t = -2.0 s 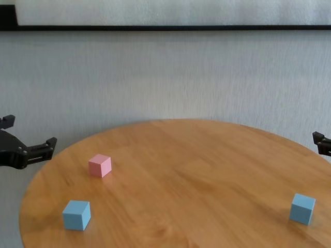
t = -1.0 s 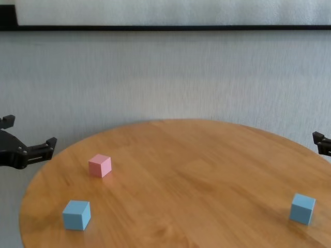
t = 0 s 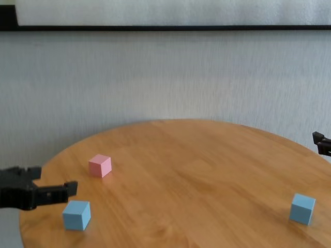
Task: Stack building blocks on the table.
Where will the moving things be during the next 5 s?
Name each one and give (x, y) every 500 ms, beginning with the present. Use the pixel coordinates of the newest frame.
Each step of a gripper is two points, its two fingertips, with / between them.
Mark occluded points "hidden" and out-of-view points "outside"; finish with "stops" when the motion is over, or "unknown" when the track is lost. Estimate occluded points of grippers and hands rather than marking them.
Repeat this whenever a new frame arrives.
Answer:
light blue cube: (77, 215) (77, 215) (77, 215) (77, 215) (77, 215) (77, 215) (76, 215) (76, 214) (75, 214) (74, 214) (70, 213)
robot's left gripper: (34, 170)/(69, 182) (38, 188)/(74, 193) (39, 187)/(78, 193) (51, 196)/(92, 203) (48, 199)/(90, 207) (46, 201)/(88, 208) (44, 201)/(86, 209) (45, 202)/(85, 210) (45, 205)/(85, 213) (44, 206)/(83, 214) (49, 207)/(80, 213)

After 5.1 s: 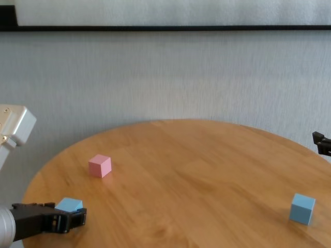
light blue cube: (69, 212) (67, 210) (83, 205) (111, 199) (145, 193) (174, 191) (181, 204) (180, 208) (179, 212) stops
robot's left gripper: (51, 207)/(79, 212) (58, 207)/(76, 211) (77, 199)/(92, 203) (111, 185)/(124, 193) (148, 176)/(159, 185) (172, 186)/(183, 196) (178, 199)/(189, 208) (177, 202)/(189, 210) (175, 200)/(191, 212) (175, 189)/(199, 206) (163, 151)/(195, 168)

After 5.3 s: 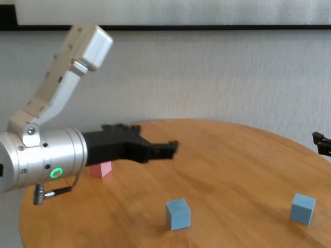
robot's left gripper: (140, 127)/(175, 141) (101, 104)/(141, 116) (97, 102)/(137, 113) (100, 103)/(139, 115) stops
robot's right gripper: (313, 135)/outside (313, 135)/outside (310, 141)/outside (305, 172)/outside (305, 200)/outside (294, 206)/(319, 181) (285, 210)/(309, 188) (281, 214)/(305, 193) (281, 214)/(304, 195) (285, 210)/(301, 197) (288, 207)/(298, 199)

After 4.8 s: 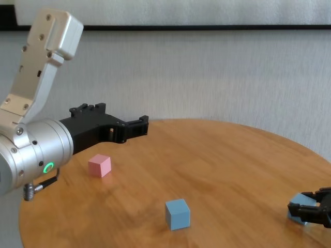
light blue cube: (302, 208) (294, 204) (273, 196) (241, 188) (219, 188) (207, 189) (195, 191) (181, 196) (172, 202) (176, 200) (179, 198)
robot's right gripper: (287, 208)/(299, 198) (284, 204)/(293, 197) (258, 194)/(267, 186) (227, 187)/(237, 179) (201, 192)/(212, 184) (185, 192)/(197, 184) (177, 190)/(190, 182) (165, 196)/(178, 188) (158, 202)/(171, 193) (162, 200)/(175, 191) (166, 198)/(179, 190)

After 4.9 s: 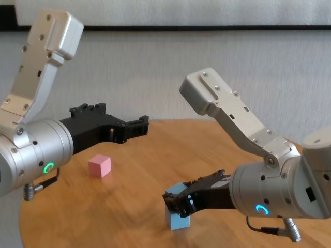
robot's right gripper: (165, 198)/(179, 190) (166, 197)/(179, 190) (163, 194)/(177, 188) (161, 194)/(175, 187) (161, 194)/(174, 187) (157, 195)/(177, 185) (154, 194)/(186, 178) (171, 176)/(208, 156) (195, 140)/(233, 117) (208, 118)/(247, 92) (216, 116)/(256, 92)

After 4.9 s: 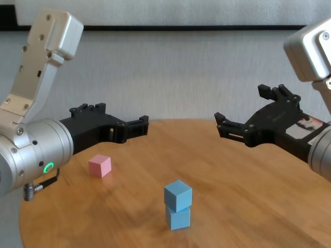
robot's left gripper: (101, 104)/(141, 116) (101, 104)/(141, 116) (101, 104)/(141, 116) (101, 104)/(141, 116) (100, 108)/(139, 119) (82, 123)/(119, 136) (69, 139)/(104, 151) (72, 145)/(104, 156) (76, 151)/(106, 163) (71, 152)/(101, 164) (74, 148)/(103, 159)
robot's right gripper: (214, 116)/(254, 91) (219, 117)/(259, 100) (218, 120)/(257, 105) stops

